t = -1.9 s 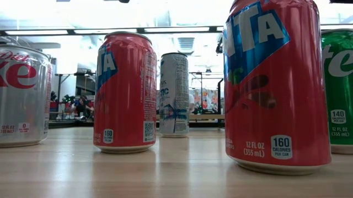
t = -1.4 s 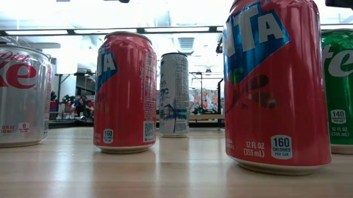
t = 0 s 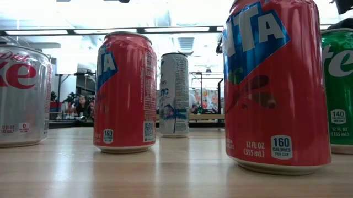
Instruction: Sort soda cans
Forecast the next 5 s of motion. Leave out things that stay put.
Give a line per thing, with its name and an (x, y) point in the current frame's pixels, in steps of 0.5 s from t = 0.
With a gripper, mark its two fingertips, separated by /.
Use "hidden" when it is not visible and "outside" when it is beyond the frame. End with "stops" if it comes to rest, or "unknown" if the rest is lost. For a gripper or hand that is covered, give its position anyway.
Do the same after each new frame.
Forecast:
green Sprite can: hidden hidden hidden hidden (221, 6) (212, 11) (208, 9) (208, 8) (208, 7) (208, 7) (205, 4)
robot's left gripper: outside outside outside outside outside outside outside outside (204, 2)/outside (206, 1)/outside outside
robot's right gripper: outside outside outside/(313, 7) outside outside outside outside outside outside outside outside

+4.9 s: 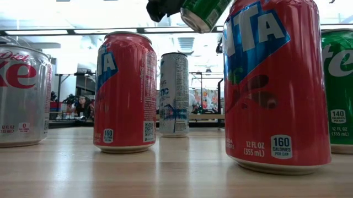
green Sprite can: (206, 5) (199, 2) (199, 1) (199, 1) hidden hidden hidden hidden hidden hidden hidden
robot's left gripper: outside (207, 1)/outside outside outside outside outside outside outside outside outside outside

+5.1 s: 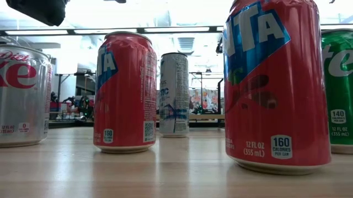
green Sprite can: hidden hidden hidden hidden hidden hidden (188, 11) (196, 53) (192, 59) (188, 68) (188, 76)
robot's right gripper: outside outside outside outside outside outside (174, 4)/(183, 12) (183, 44)/(193, 50) (177, 48)/(188, 55) (173, 60)/(185, 65) (174, 69)/(186, 74)

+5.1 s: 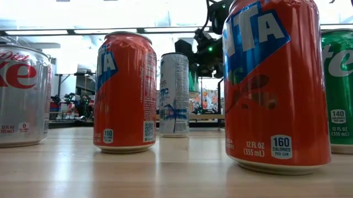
green Sprite can: (188, 78) (189, 79) (190, 86) (191, 88) (192, 90) (193, 92) stops
robot's right gripper: (174, 71)/(187, 75) (176, 73)/(189, 77) (176, 79)/(190, 82) (177, 82)/(191, 84) (178, 82)/(192, 85) (181, 87)/(195, 90) stops

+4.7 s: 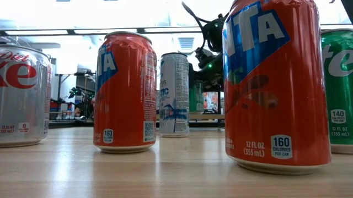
robot's right gripper: (180, 89)/(195, 92) (180, 88)/(195, 91) (181, 65)/(196, 70) (186, 46)/(195, 54) (187, 56)/(188, 57) (194, 62)/(194, 62) (195, 73)/(195, 73) (200, 74)/(200, 74) (188, 68)/(188, 68) (188, 75)/(188, 75) (187, 74)/(187, 74)

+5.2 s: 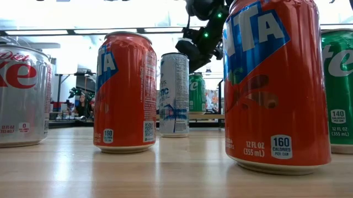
green Sprite can: (194, 93) (192, 93) (191, 93) (191, 93) (190, 93) (190, 93) stops
robot's right gripper: (189, 74)/(189, 74) (186, 76)/(186, 76) (187, 66)/(187, 66) (197, 69)/(197, 69) (200, 75)/(200, 75) (191, 65)/(191, 65) (184, 73)/(184, 73) (182, 73)/(182, 73) (183, 72)/(183, 72) (180, 78)/(180, 78) (182, 73)/(182, 73)

